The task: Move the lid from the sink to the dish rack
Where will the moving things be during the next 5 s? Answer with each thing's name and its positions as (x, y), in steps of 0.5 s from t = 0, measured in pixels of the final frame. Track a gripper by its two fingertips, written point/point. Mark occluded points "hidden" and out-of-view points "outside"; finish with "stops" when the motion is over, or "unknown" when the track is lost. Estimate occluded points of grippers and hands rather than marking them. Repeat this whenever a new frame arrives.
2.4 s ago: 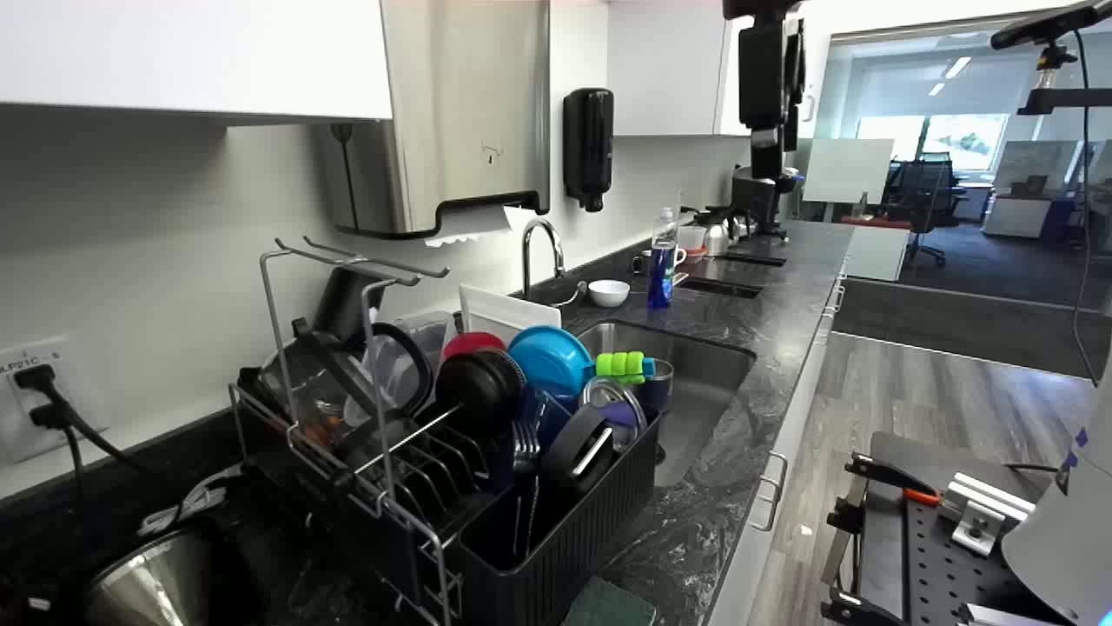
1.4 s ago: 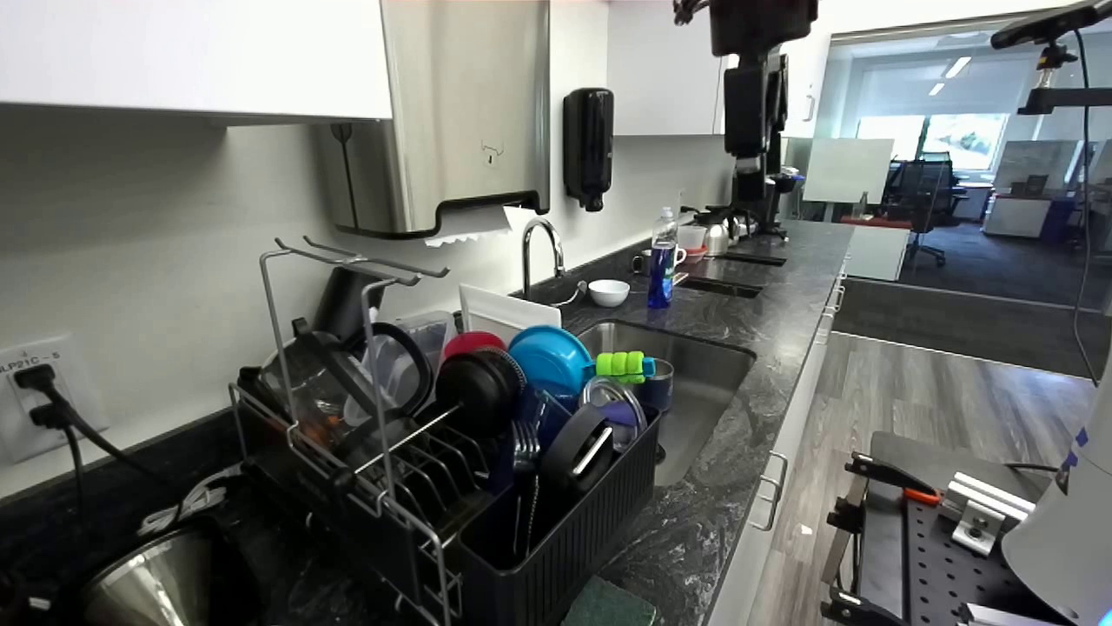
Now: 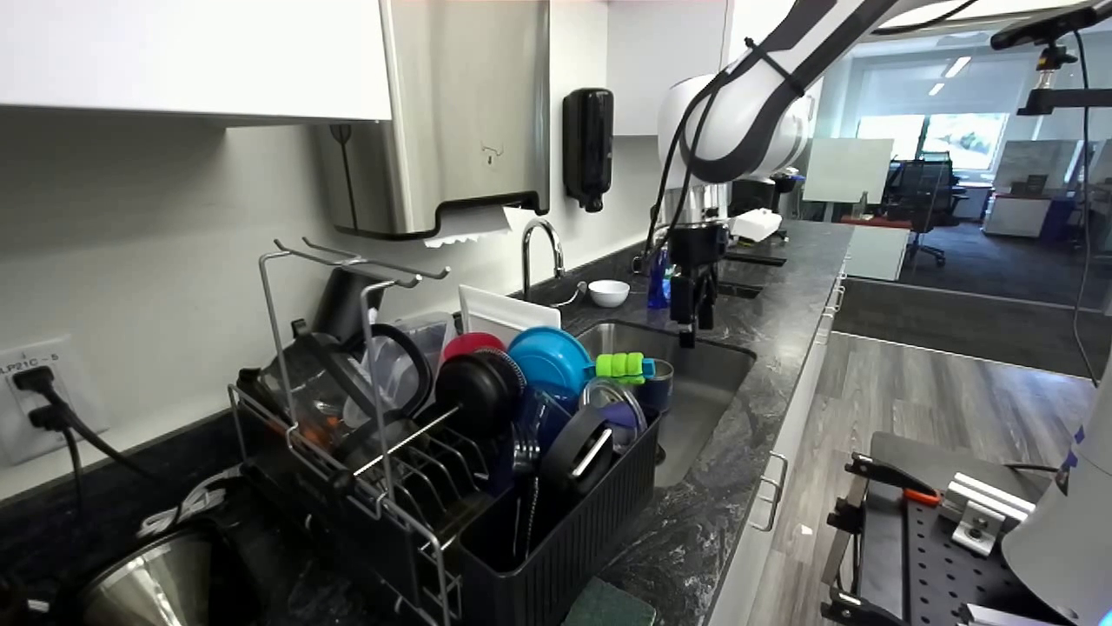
gripper: (704, 328)/(689, 346) (684, 332)/(663, 350) (686, 340)/(665, 358) (666, 377)/(645, 395) (643, 382)/(619, 397) (636, 391)/(611, 403) (638, 392)/(614, 405) (635, 401)/(613, 415) (621, 411)/(601, 423) (614, 411)/(594, 421) (609, 413)/(589, 423)

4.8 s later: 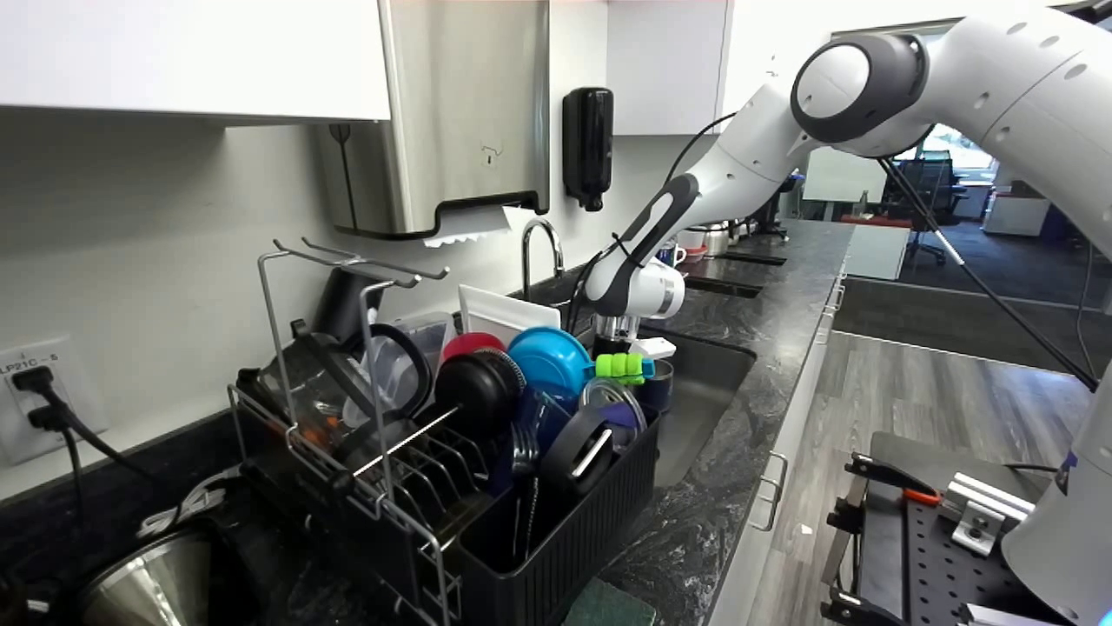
gripper: (610, 413)/(590, 422) (606, 418)/(591, 425) (600, 423)/(595, 425) (601, 423)/(597, 425) (610, 413)/(607, 415) (619, 405)/(616, 407) (619, 410)/(613, 415) (611, 412)/(600, 422) stops

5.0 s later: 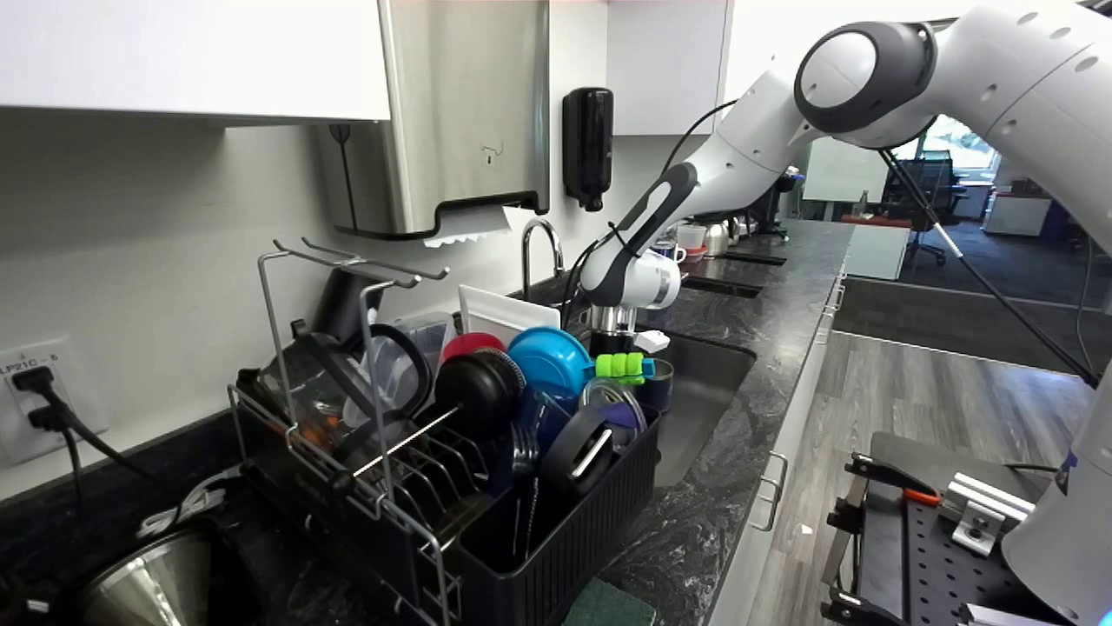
clear round plastic lid: hidden hidden hidden (643, 383) (648, 369) (649, 354) (646, 332) (645, 322) (645, 322) (636, 307) (612, 272)
gripper: (600, 423)/(599, 424) (608, 405)/(607, 405) (632, 389)/(631, 390) (651, 382)/(650, 382) (656, 359)/(654, 359) (657, 349)/(656, 349) (658, 316)/(656, 316) (658, 310)/(656, 310) (658, 310)/(656, 310) (653, 304)/(650, 304) (622, 254)/(620, 254)

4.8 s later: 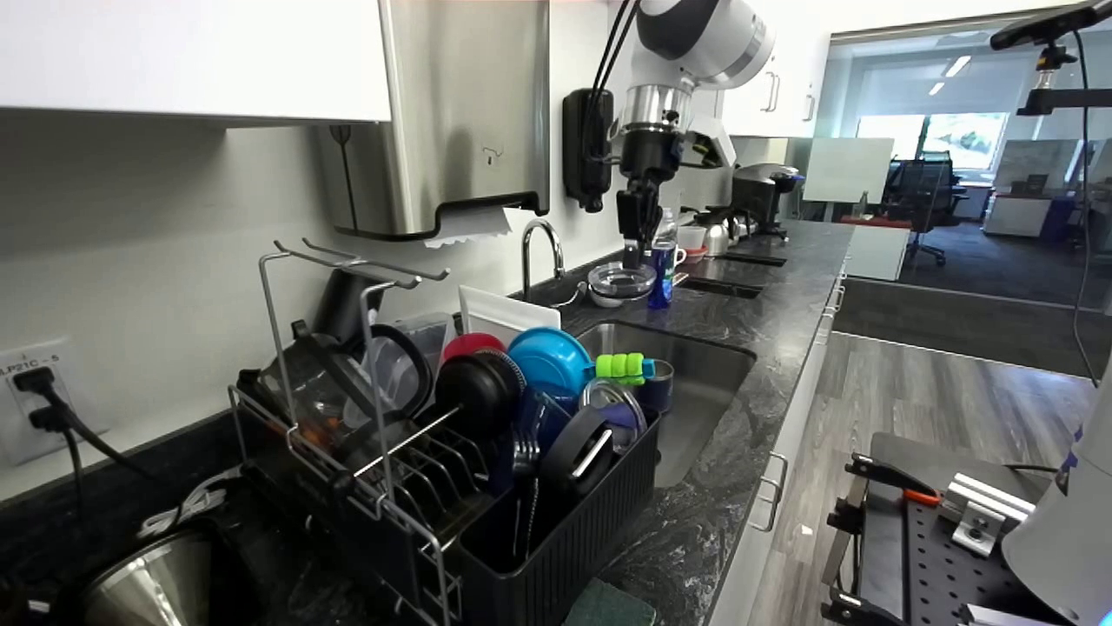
clear round plastic lid: (620, 280) (606, 282) (601, 317) (590, 319) (591, 336) (596, 351) (586, 351) (563, 345) stops
gripper: (634, 271)/(632, 271) (613, 263)/(611, 263) (609, 304)/(608, 304) (591, 301)/(591, 301) (593, 313)/(592, 314) (596, 328)/(596, 330) (591, 327)/(590, 329) (566, 323)/(565, 324) stops

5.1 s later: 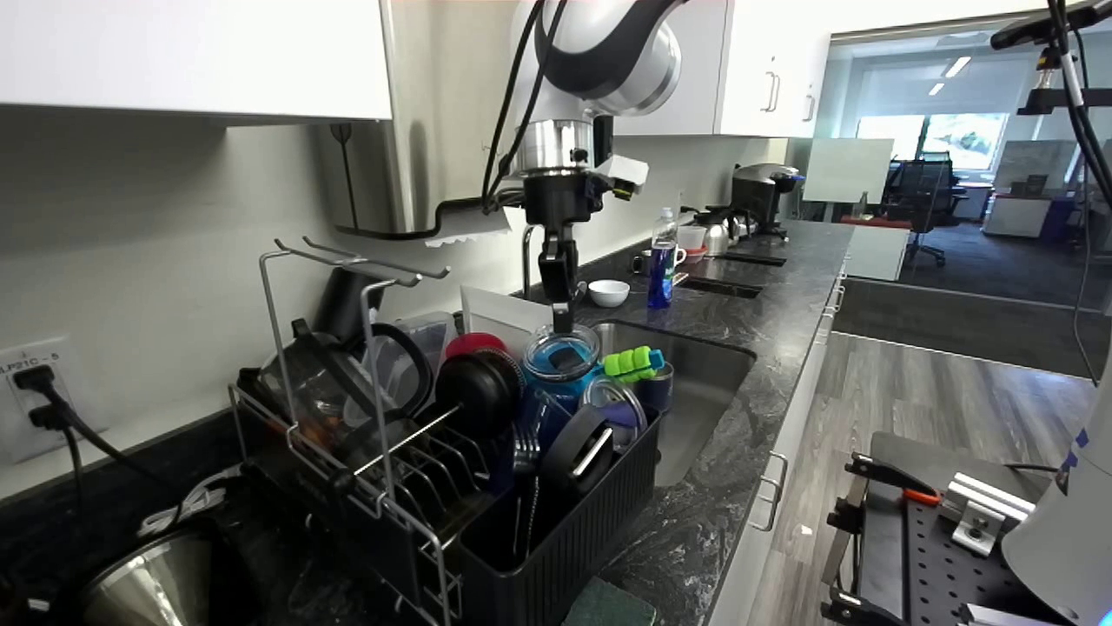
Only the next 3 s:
gripper: (564, 330)/(563, 332) (564, 331)/(563, 333) (565, 328)/(562, 334) (563, 320)/(556, 334) (568, 280)/(559, 291) (593, 227)/(584, 229) (624, 214)/(610, 209)

